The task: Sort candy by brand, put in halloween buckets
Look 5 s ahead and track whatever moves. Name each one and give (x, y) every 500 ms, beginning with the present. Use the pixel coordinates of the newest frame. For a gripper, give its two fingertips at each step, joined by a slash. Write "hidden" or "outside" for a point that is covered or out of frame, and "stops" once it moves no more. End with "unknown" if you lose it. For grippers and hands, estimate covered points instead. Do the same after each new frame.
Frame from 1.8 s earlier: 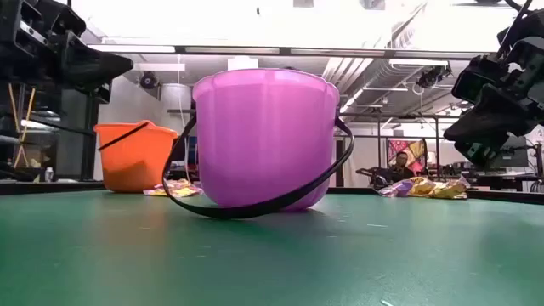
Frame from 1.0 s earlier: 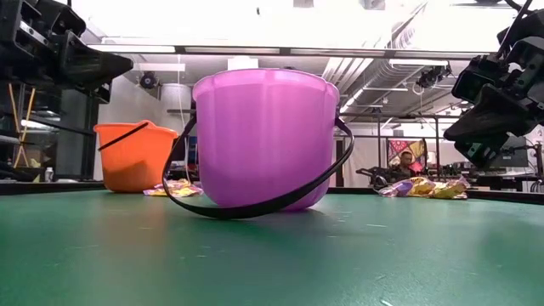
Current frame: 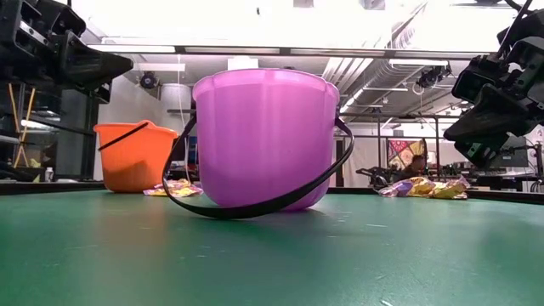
yellow candy packet: (450, 189) (450, 189) (450, 189) (450, 189) (450, 189) (450, 189) (450, 189) (450, 189) (450, 189) (455, 189) (462, 183)
robot's right gripper: (447, 135)/(447, 135) (447, 135)/(447, 136) (447, 135)/(447, 135) (447, 135)/(447, 135) (447, 135)/(447, 136) (447, 135)/(447, 135) (412, 39)/(412, 39) (417, 113)/(419, 113) (449, 177)/(462, 165) (444, 191)/(460, 181) (457, 188)/(458, 188)

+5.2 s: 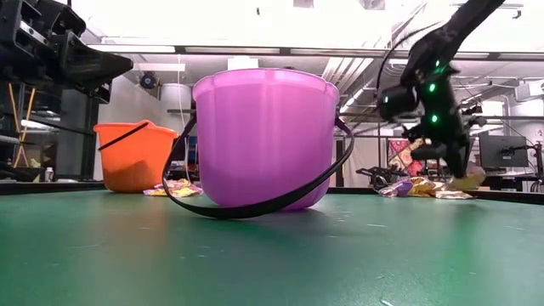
yellow candy packet: (466, 179) (454, 121) hidden hidden hidden hidden hidden hidden hidden hidden hidden
robot's right gripper: (462, 176)/(463, 176) (445, 113)/(445, 113) outside outside outside outside (419, 83)/(435, 85) (402, 143)/(415, 145) (426, 173)/(441, 173) (420, 187)/(435, 187) (426, 187)/(435, 187)

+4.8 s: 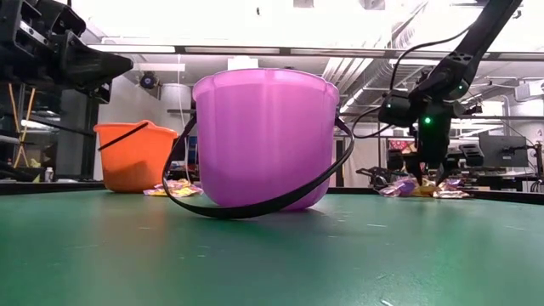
yellow candy packet: (422, 188) (422, 187) (422, 188) (420, 188) (405, 189) (390, 188) (389, 188) (391, 188) (395, 167) (400, 113) (465, 43)
yellow candy packet: (421, 192) (421, 192) (421, 192) (420, 193) (406, 194) (392, 194) stops
purple candy packet: (397, 188) (399, 189) (398, 189) (397, 189) (381, 190) (367, 190) (366, 190) (366, 190) (365, 190) (362, 190) (360, 190)
robot's right gripper: (423, 187)/(437, 187) (433, 189)/(433, 189) (419, 178)/(419, 178) (426, 193)/(426, 193) (409, 202)/(409, 202) (389, 178)/(389, 178) (384, 178)/(398, 178) (383, 188)/(401, 190) (389, 186)/(389, 186) (384, 136)/(384, 136) (486, 36)/(486, 36)

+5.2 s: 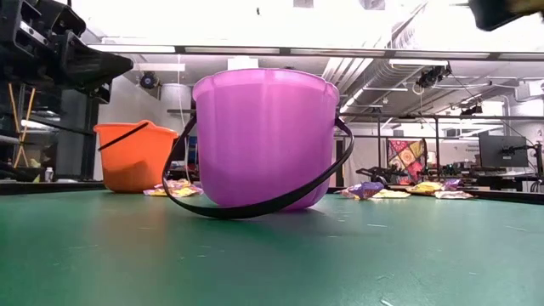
robot's right gripper: outside outside outside outside outside (418, 145)/(433, 139) (388, 176)/(403, 177) (389, 186)/(404, 188) (393, 201)/(407, 201) (401, 201)/(401, 201) (397, 152)/(397, 152)

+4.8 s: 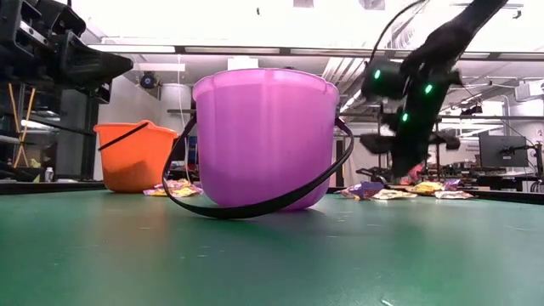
yellow candy packet: (394, 194) (392, 193) (390, 192) (392, 186) (417, 142) (442, 99) hidden hidden hidden hidden hidden
robot's right gripper: (396, 178)/(396, 178) (390, 148)/(392, 148) (375, 187)/(396, 187) (372, 194)/(394, 194) (385, 175)/(387, 175) (439, 80)/(440, 82) outside outside outside outside (439, 108)/(453, 107)

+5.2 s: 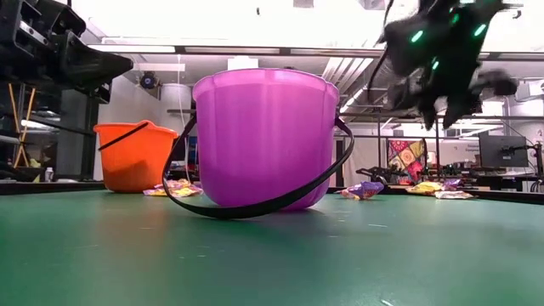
robot's right gripper: (430, 132)/(445, 130) (393, 154)/(405, 155) (423, 173)/(436, 175) (421, 182)/(433, 185) (422, 183)/(433, 186) (415, 184)/(426, 187) (424, 187)/(429, 189) (415, 182)/(415, 182) (381, 165)/(381, 165) (383, 106)/(383, 106) (397, 66)/(397, 66)

